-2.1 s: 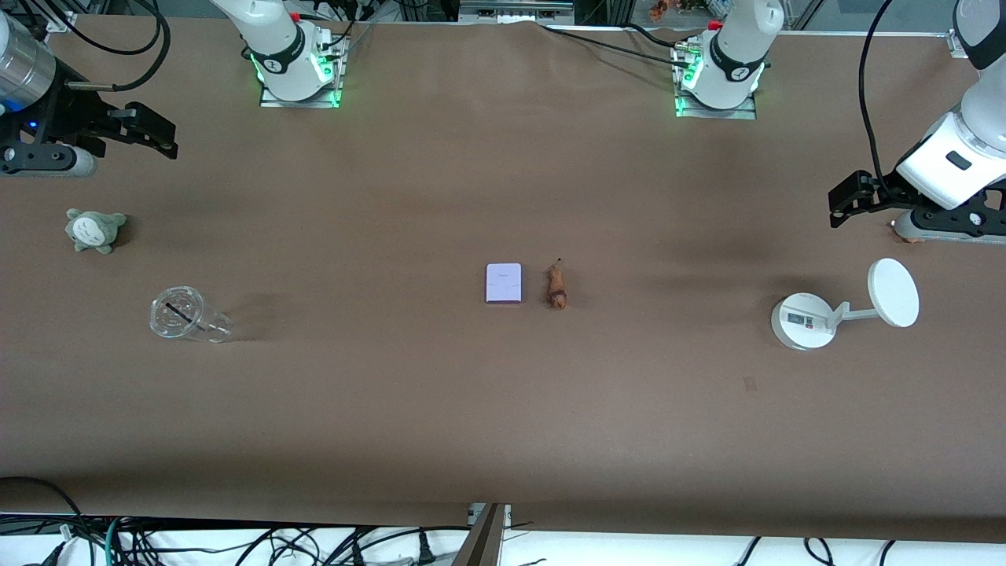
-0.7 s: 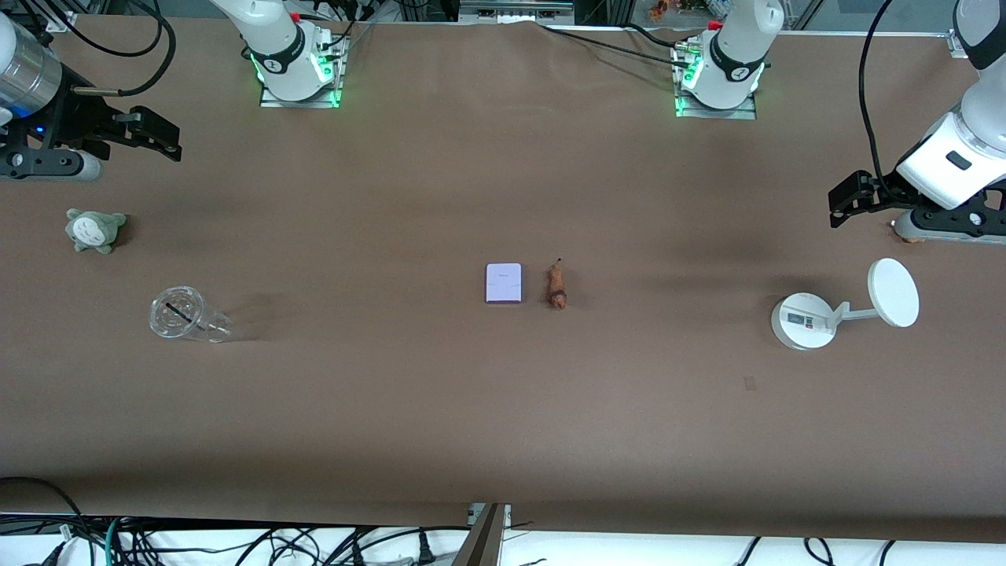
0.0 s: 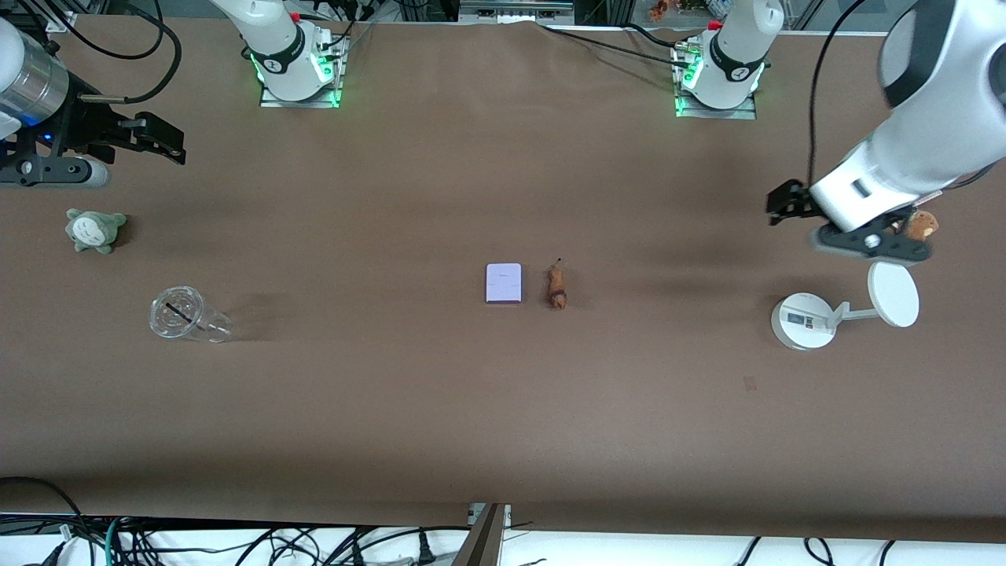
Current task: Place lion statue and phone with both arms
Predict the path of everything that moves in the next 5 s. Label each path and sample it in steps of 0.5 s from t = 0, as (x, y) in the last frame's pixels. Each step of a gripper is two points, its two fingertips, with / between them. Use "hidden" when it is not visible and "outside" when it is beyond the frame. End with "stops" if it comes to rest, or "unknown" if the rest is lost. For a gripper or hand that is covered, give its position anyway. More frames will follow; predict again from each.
brown lion statue: (556, 286) (556, 286) (556, 286) hidden hidden hidden hidden (726, 310) stops
robot's left gripper: (771, 220)/(829, 231) (668, 262)/(715, 277) (557, 277)/(601, 287) (535, 282)/(576, 290) (541, 283)/(558, 286) (587, 280)/(604, 282) (705, 293)/(722, 295) (715, 305)/(731, 307) (713, 305)/(728, 307) (709, 305)/(728, 307) (713, 304)/(754, 308)
robot's right gripper: (116, 158)/(181, 159) (131, 160)/(195, 159) (133, 159)/(197, 159) (133, 159)/(196, 158) (134, 160)/(197, 159) (134, 160)/(197, 159) (134, 160)/(197, 159) (173, 165)/(234, 160) (306, 213)/(361, 213) (416, 241)/(463, 242) (468, 262)/(511, 263)

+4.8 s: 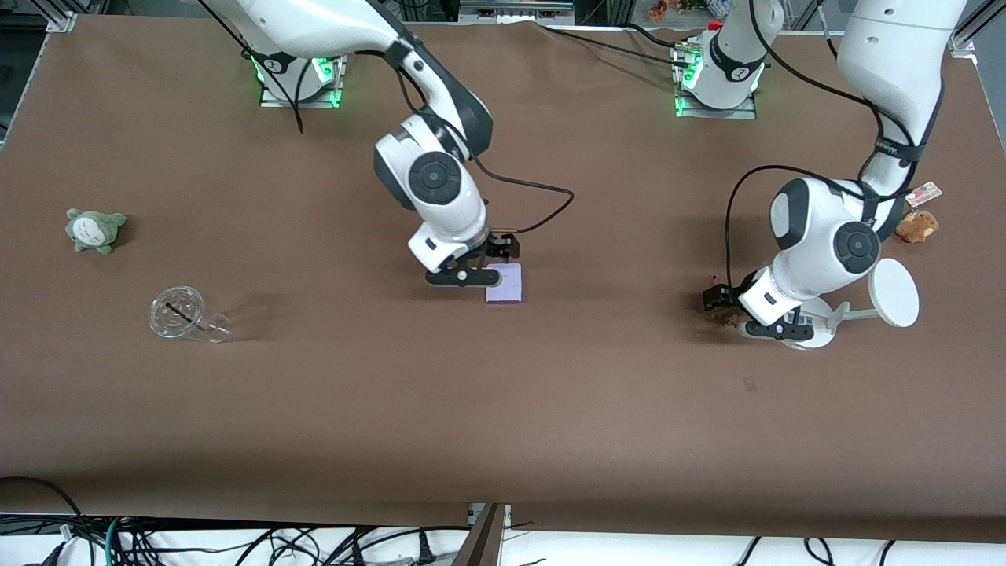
lavender folded phone: (503, 283) (503, 283) (503, 283) (499, 285) (496, 287) (456, 291) (374, 297) (297, 294) (282, 305) (280, 308) (277, 313)
robot's left gripper: (707, 306)/(745, 310) (747, 298)/(795, 306) (805, 277)/(867, 287) (838, 246)/(905, 252) (824, 209)/(888, 215) (822, 210)/(886, 215) (822, 210)/(885, 216) (816, 209)/(880, 216) (819, 212)/(883, 218) stops
robot's right gripper: (459, 258)/(503, 258) (477, 273)/(518, 273) (486, 279)/(525, 277) (483, 282)/(522, 280) (483, 287)/(517, 285) (443, 285)/(481, 287) (358, 288)/(399, 288) (275, 290)/(315, 287) (262, 305)/(299, 300) (262, 307)/(297, 301) (259, 312)/(293, 309)

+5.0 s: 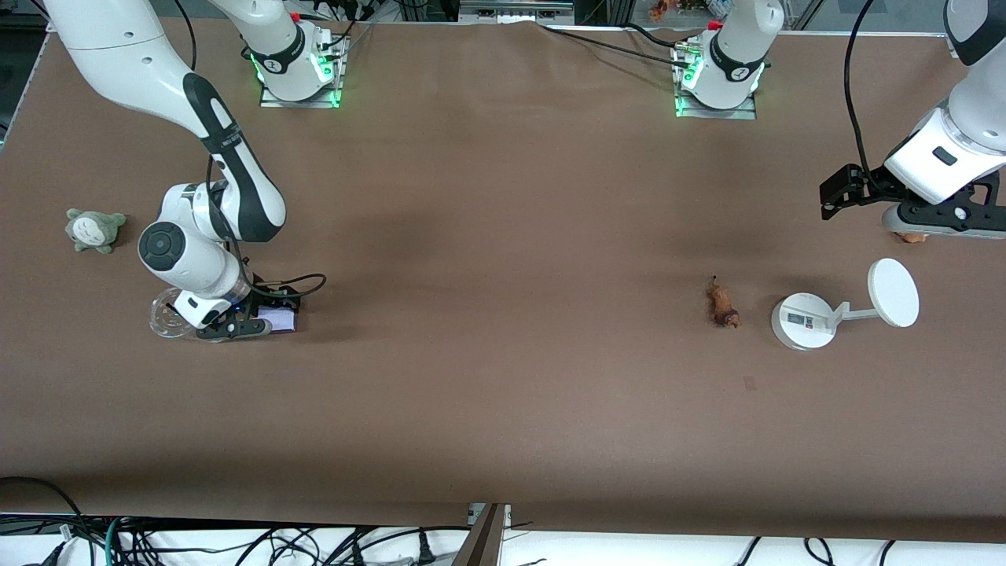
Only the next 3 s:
robot's right gripper: (259, 312)/(293, 309) (256, 312)/(292, 309) (253, 312)/(293, 308) (232, 266)/(277, 261) (185, 192)/(241, 188) (132, 165)/(192, 164) (133, 166)/(193, 165)

